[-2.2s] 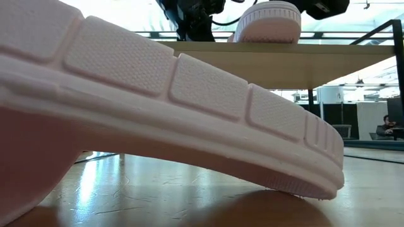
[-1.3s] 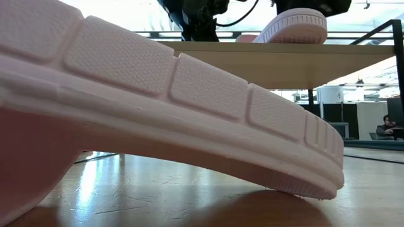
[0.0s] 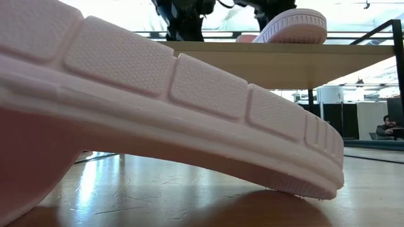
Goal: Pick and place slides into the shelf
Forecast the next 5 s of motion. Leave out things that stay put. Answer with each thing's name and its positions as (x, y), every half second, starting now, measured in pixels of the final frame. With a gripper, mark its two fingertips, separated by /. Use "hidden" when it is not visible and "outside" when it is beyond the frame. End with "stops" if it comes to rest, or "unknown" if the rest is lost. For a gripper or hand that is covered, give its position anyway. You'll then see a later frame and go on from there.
left gripper: (199, 55)/(206, 54) (192, 45)/(197, 43) (186, 37)/(189, 34) outside outside outside outside outside outside outside outside

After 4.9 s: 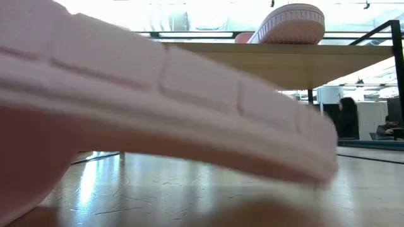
pink slide: (124, 104) (127, 108) (132, 112) (146, 117) (153, 114) hidden hidden hidden hidden hidden hidden

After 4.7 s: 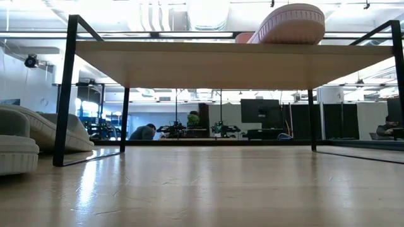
pink slide: hidden hidden hidden hidden hidden hidden (189, 1) (187, 8) (186, 16) (190, 17) (193, 18)
left gripper: outside outside outside outside outside outside outside outside (98, 8)/(99, 3) (125, 21)/(129, 14) (136, 31)/(140, 23)

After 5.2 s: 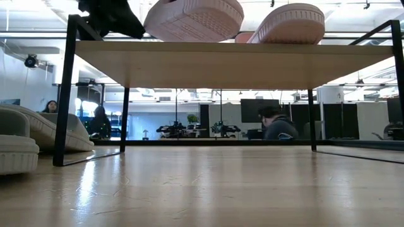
pink slide: (194, 18) (186, 22) (164, 19) (141, 19) (139, 20) (149, 20) (155, 21) (157, 21) (199, 21) (187, 24) (190, 24)
left gripper: (141, 38)/(145, 31) (145, 44)/(150, 37) (144, 49)/(149, 44) (138, 49)/(143, 43) (132, 49)/(137, 44) (139, 50)/(144, 45) (144, 50)/(149, 45) (139, 50)/(144, 45) (161, 46)/(166, 41) (155, 45)/(160, 40) (155, 32)/(160, 27)
right gripper: (170, 3)/(178, 4) (178, 11)/(188, 14) outside outside outside (189, 15)/(198, 18) (209, 11)/(217, 16) outside outside outside outside

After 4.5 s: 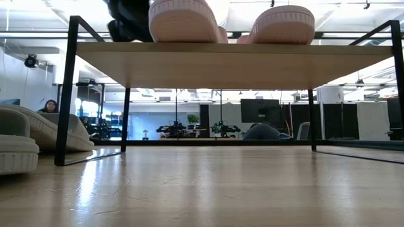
pink slide: (187, 24) (190, 24) (193, 23) (196, 23) (198, 24) (199, 24) (200, 24) (201, 25) (205, 24) (210, 24) (211, 25)
left gripper: (155, 45)/(160, 40) (155, 32)/(160, 27) (156, 19)/(161, 15) (154, 16)/(159, 10) (148, 29)/(152, 19) (156, 44)/(161, 36) (167, 52)/(172, 47) (168, 51)/(173, 47) (170, 50)/(176, 46) (169, 49)/(174, 45) (138, 48)/(145, 44)
right gripper: outside outside outside (293, 26)/(303, 26) outside (323, 8)/(333, 10) (326, 18)/(336, 20) (329, 24)/(339, 26) (323, 32)/(330, 34) (311, 42)/(317, 43) outside

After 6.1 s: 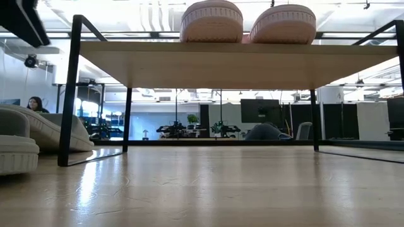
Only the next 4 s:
beige slide: (43, 131) (43, 131) (43, 131) (43, 131) (45, 131) (48, 132) (47, 116) (55, 71) (120, 11)
left gripper: (37, 47)/(49, 44) (44, 64)/(54, 61) (51, 81)/(59, 78) (59, 98)/(64, 96) (57, 111)/(67, 108) (56, 123)/(70, 121) (56, 117)/(71, 114) (58, 88)/(69, 85) outside

